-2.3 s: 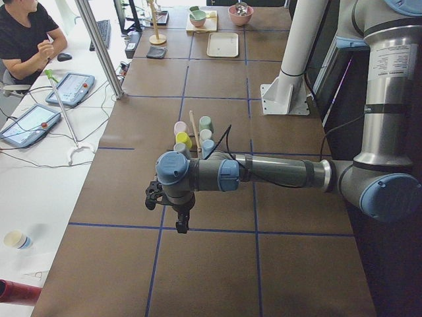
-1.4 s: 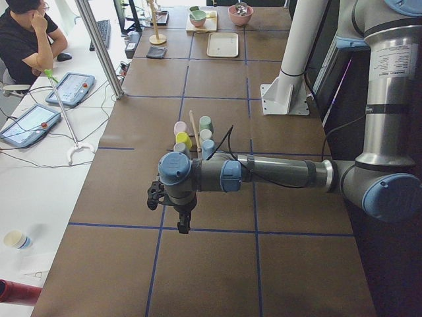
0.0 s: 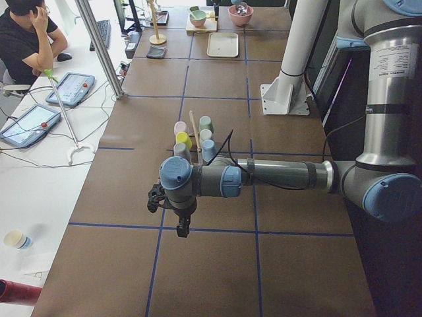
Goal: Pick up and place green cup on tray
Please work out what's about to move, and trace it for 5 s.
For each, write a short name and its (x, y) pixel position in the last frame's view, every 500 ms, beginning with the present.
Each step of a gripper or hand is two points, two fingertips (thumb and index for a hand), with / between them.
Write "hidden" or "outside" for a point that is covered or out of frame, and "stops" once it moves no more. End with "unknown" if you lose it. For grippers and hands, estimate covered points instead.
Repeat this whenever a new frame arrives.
cream rectangular tray: (223, 45) (223, 45) (223, 45) (223, 45) (223, 45) (225, 45) (225, 49) (218, 58) (212, 67) (213, 80) (214, 93)
hand on the left: (32, 13)/(36, 7) (33, 13)/(37, 7) (34, 13)/(38, 8) (34, 13)/(38, 8) (32, 15)/(36, 11) (45, 17)/(50, 16) (55, 20)/(61, 21) (56, 26)/(62, 27) (58, 31)/(64, 32) stops
robot's right gripper: (217, 21)/(217, 16) (220, 26)/(219, 21) (222, 34)/(221, 29) (222, 35)/(222, 32) (223, 36)/(223, 33) (225, 34)/(225, 34) (223, 34)/(223, 34) (215, 41)/(215, 40) (212, 55)/(212, 54) (212, 69)/(212, 69) (215, 77)/(215, 77)

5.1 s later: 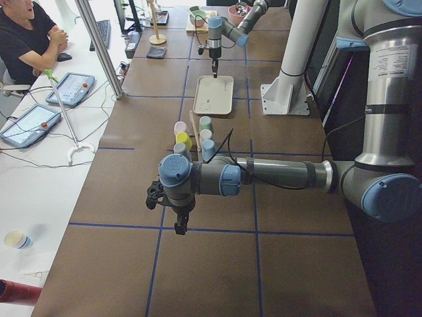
black computer mouse: (64, 57) (64, 57) hidden hidden hidden (80, 59) stops
hand on the left: (59, 31)/(65, 32) (59, 32)/(66, 33) (62, 39)/(69, 42) (68, 50)/(74, 53) (74, 52)/(81, 55) (80, 53)/(88, 57) (66, 41)/(72, 44) (56, 35)/(61, 38) (51, 37)/(56, 39) (48, 38)/(53, 40) (47, 39)/(52, 40)
hand on the right: (36, 67)/(34, 73) (36, 67)/(34, 73) (37, 67)/(34, 74) (38, 66)/(35, 73) (39, 63)/(36, 70) (40, 60)/(37, 67) (36, 55)/(32, 59) (33, 52)/(29, 54) (33, 51)/(28, 51) stops
robot's left gripper: (185, 229)/(190, 206) (183, 225)/(189, 202) (179, 206)/(187, 184) (181, 174)/(193, 157) (186, 134)/(199, 120) (185, 109)/(199, 99) (191, 100)/(206, 95) (194, 95)/(211, 100) (198, 96)/(212, 107) (201, 95)/(212, 108) (202, 100)/(211, 112)
robot's right gripper: (216, 78)/(216, 77) (216, 78)/(217, 77) (212, 66)/(214, 62) (206, 47)/(209, 44) (207, 41)/(210, 37) (207, 36)/(210, 33) (207, 28)/(210, 25) (209, 26)/(211, 23) stops

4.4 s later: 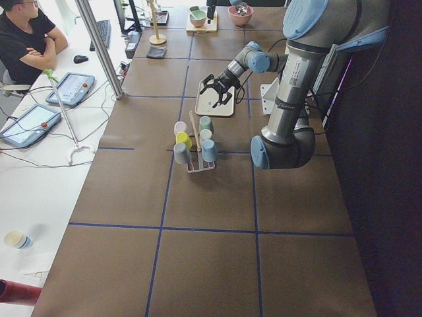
green cup: (206, 125) (206, 125) (206, 125) (206, 125) (206, 125) (206, 125) (206, 125) (206, 124) (206, 120) (207, 111) (207, 102)
robot's left gripper: (201, 96)/(213, 108) (202, 98)/(211, 110) (203, 106)/(212, 118) (205, 113)/(212, 124) (203, 117)/(211, 128) (201, 120)/(209, 131) (199, 123)/(208, 134) (199, 124)/(207, 134) (198, 122)/(205, 131) (197, 112)/(204, 121) (199, 106)/(205, 117)

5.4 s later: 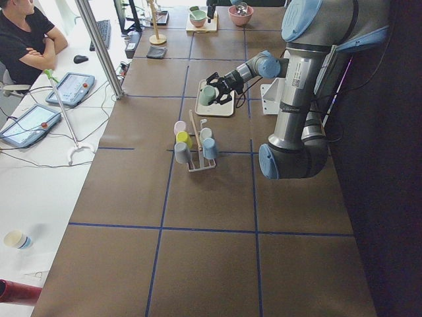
green cup: (208, 96) (209, 87) (210, 79) (210, 79) (209, 81) (208, 84) (209, 84) (210, 84) (213, 87) (212, 88) (209, 89)
robot's left gripper: (201, 93)/(208, 105) (203, 81)/(211, 92) (203, 77)/(210, 82) (204, 81)/(210, 78) (204, 84)/(209, 78) (204, 88)/(208, 82) (204, 90)/(209, 83) (207, 89)/(212, 82) (210, 92)/(215, 85) stops

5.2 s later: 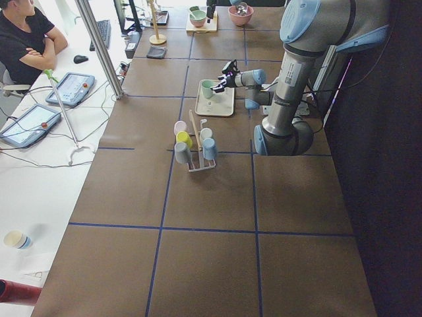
robot's left gripper: (212, 88)/(218, 79) (211, 71)/(220, 62) (200, 53)/(209, 45) (181, 55)/(189, 49) (162, 78)/(170, 70) (156, 115)/(162, 102) (157, 158)/(163, 140) (165, 201)/(171, 179) (193, 220)/(193, 196) (205, 221)/(204, 198) (203, 224)/(204, 200)
robot's right gripper: (209, 23)/(212, 19) (209, 23)/(212, 19) (208, 21)/(211, 17) (205, 14)/(208, 9) (204, 8)/(206, 3) (205, 4)/outside (207, 1)/outside (209, 2)/outside stops

